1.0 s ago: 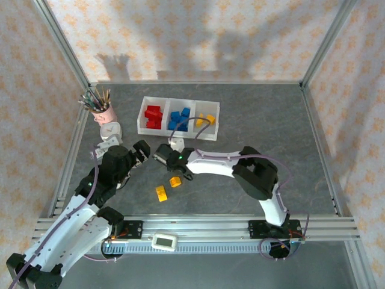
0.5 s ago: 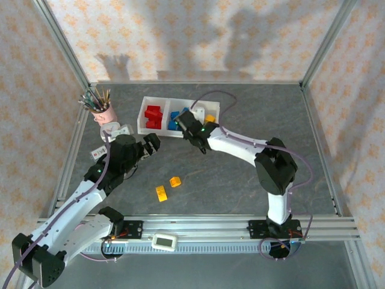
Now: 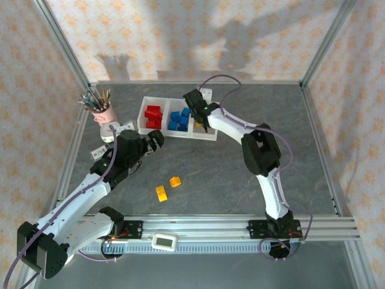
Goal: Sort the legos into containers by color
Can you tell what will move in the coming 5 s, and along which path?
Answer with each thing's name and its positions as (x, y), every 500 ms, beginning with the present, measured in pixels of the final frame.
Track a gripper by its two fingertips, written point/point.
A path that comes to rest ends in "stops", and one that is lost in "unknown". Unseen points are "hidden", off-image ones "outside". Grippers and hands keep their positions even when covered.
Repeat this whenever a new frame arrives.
small yellow lego brick: (175, 182) (175, 182) (175, 182) hidden hidden hidden hidden hidden hidden hidden (206, 129)
robot's left gripper: (138, 139)/(156, 130) (136, 137)/(154, 128) (127, 146)/(145, 135) (123, 151)/(141, 140) (124, 152)/(142, 141) (124, 152)/(142, 141) (129, 146)/(147, 136) (140, 136)/(158, 126) (140, 133)/(158, 124) (128, 140)/(146, 130) (117, 153)/(134, 141)
robot's right gripper: (197, 105)/(205, 106) (193, 113)/(206, 113) (172, 158)/(187, 153) (163, 178)/(177, 172) (167, 179)/(177, 174) (169, 176)/(175, 174) (184, 143)/(189, 142) (199, 108)/(207, 108) (196, 110)/(209, 111) (175, 145)/(190, 142) (153, 186)/(169, 177)

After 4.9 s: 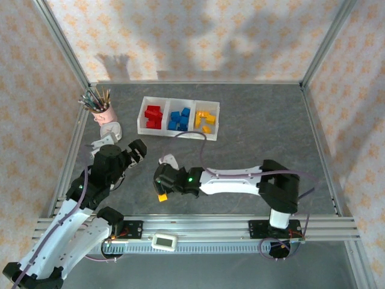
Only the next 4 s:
long yellow lego brick: (161, 193) hidden hidden hidden hidden hidden (203, 119) stops
robot's left gripper: (119, 151)/(137, 139) (113, 157)/(131, 144) (114, 157)/(132, 144) (117, 156)/(135, 143) (130, 142)/(147, 131) (139, 133)/(157, 124) (130, 132)/(148, 122) (98, 143)/(118, 131) (103, 141)/(124, 134)
robot's right gripper: (154, 179)/(171, 171) (145, 192)/(162, 182) (153, 189)/(162, 184) (159, 181)/(164, 178) (195, 128)/(201, 128) (203, 103)/(213, 104) (217, 102)/(239, 106) (282, 129)/(300, 143) (269, 132)/(289, 140)

